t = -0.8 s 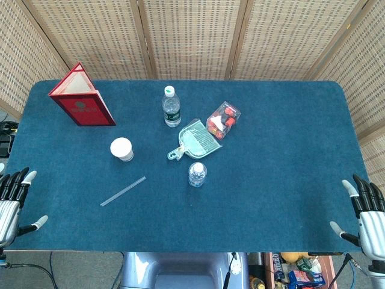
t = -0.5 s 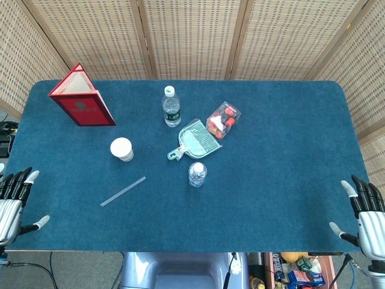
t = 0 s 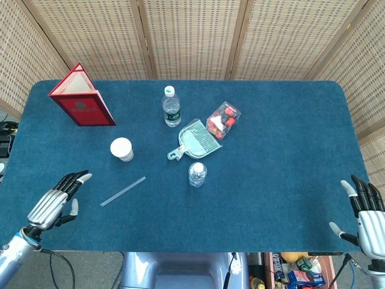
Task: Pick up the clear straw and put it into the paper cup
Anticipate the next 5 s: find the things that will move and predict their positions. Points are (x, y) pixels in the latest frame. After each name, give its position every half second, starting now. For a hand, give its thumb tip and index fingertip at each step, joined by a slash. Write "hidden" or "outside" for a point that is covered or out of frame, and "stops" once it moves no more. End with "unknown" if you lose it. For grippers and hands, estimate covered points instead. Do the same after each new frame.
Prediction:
left robot hand: (75, 200)/(91, 175) (113, 188)/(129, 167) (135, 186)/(149, 169) (143, 196)/(158, 179) (140, 199)/(156, 180) (141, 190)/(149, 182) (144, 194)/(151, 184) (144, 192)/(149, 185) (143, 192)/(148, 186) (143, 192)/(146, 188) (148, 192)/(150, 189)

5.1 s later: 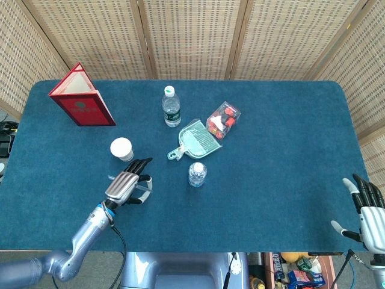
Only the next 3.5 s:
clear straw: (130, 184) (126, 160) (112, 134) (116, 138) (121, 139) (125, 137) stops
left robot hand: (149, 191)/(151, 188) (137, 164)/(138, 161) (110, 130)/(110, 126) (113, 130)/(113, 127) (117, 132)/(112, 120) (120, 139)/(108, 109) (113, 164)/(104, 122) (72, 192)/(63, 147)

